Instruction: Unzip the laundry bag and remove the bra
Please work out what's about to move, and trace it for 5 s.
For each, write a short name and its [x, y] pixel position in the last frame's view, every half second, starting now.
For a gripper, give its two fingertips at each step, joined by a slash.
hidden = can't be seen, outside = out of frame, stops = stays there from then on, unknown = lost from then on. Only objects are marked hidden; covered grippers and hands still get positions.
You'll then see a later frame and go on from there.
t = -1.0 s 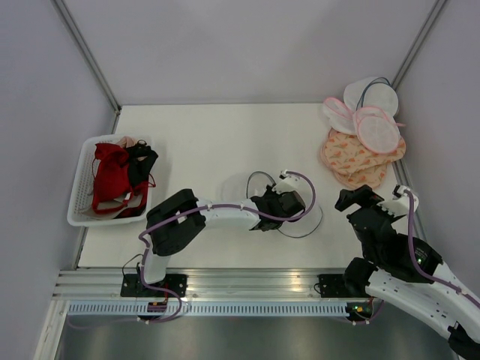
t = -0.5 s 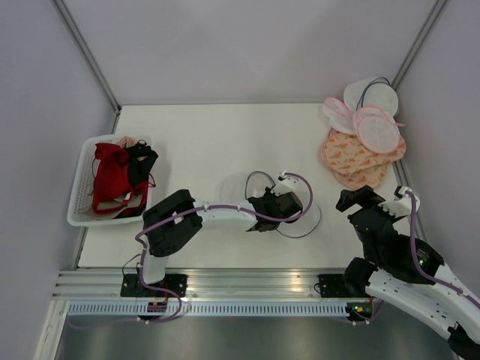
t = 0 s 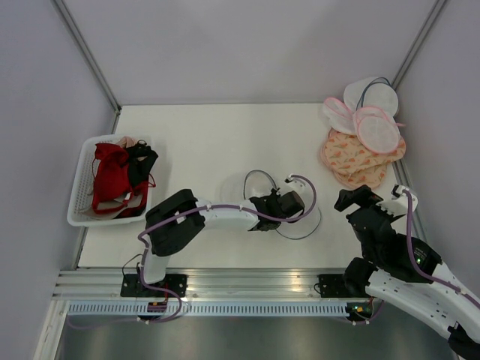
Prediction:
white mesh laundry bag with blue trim: [271, 203] [270, 203] [269, 202] [267, 200] [283, 205] [293, 209] [290, 206] stops
white bra: [257, 196] [257, 196] [257, 196] [255, 194] [267, 197] [256, 176] [223, 141] hidden [120, 156] [116, 156] [110, 159]
robot's left gripper: [272, 207]/[274, 208] [271, 204]/[280, 211] [270, 198]/[280, 206] [264, 196]/[265, 197] [272, 191]/[272, 191] [258, 153]/[258, 153] [192, 104]/[192, 104] [96, 98]/[96, 98] [98, 159]/[98, 159] [104, 175]/[116, 163] [126, 158]/[147, 141]
robot's right gripper: [342, 191]/[366, 205] [341, 191]/[365, 205] [340, 191]/[364, 205] [340, 191]/[364, 205] [341, 191]/[365, 205] [340, 190]/[363, 204] [331, 191]/[356, 203] [304, 194]/[330, 201] [298, 200]/[324, 205] [298, 200]/[324, 205] [304, 201]/[329, 208]

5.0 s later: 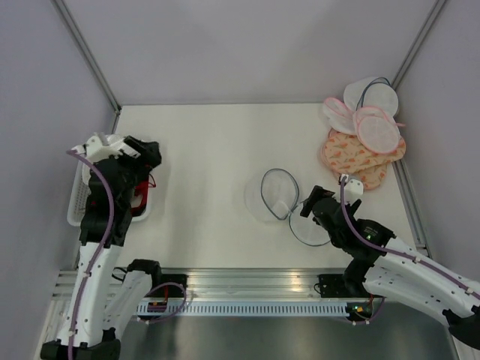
white mesh laundry bag with blue trim: [290, 206] [290, 206] [289, 204] [287, 195] [283, 184] [278, 175] [280, 175] [282, 176] [277, 179] [268, 187] [268, 193]
robot's left gripper: [136, 158]/[157, 143] [220, 197]/[242, 202] [222, 198]/[243, 204] [221, 198]/[242, 204] [217, 197]/[240, 201] [217, 187]/[237, 187] [241, 189]/[257, 189] [248, 184]/[258, 184] [251, 185]/[251, 185] [251, 194]/[251, 194] [250, 197]/[250, 197]
robot's right gripper: [306, 201]/[331, 209] [322, 212]/[346, 226] [316, 229]/[336, 243] [322, 224]/[322, 224] [315, 189]/[315, 189] [316, 181]/[316, 181] [319, 182]/[319, 182] [319, 186]/[319, 186] [308, 177]/[308, 177] [268, 173]/[268, 173] [242, 194]/[267, 185]

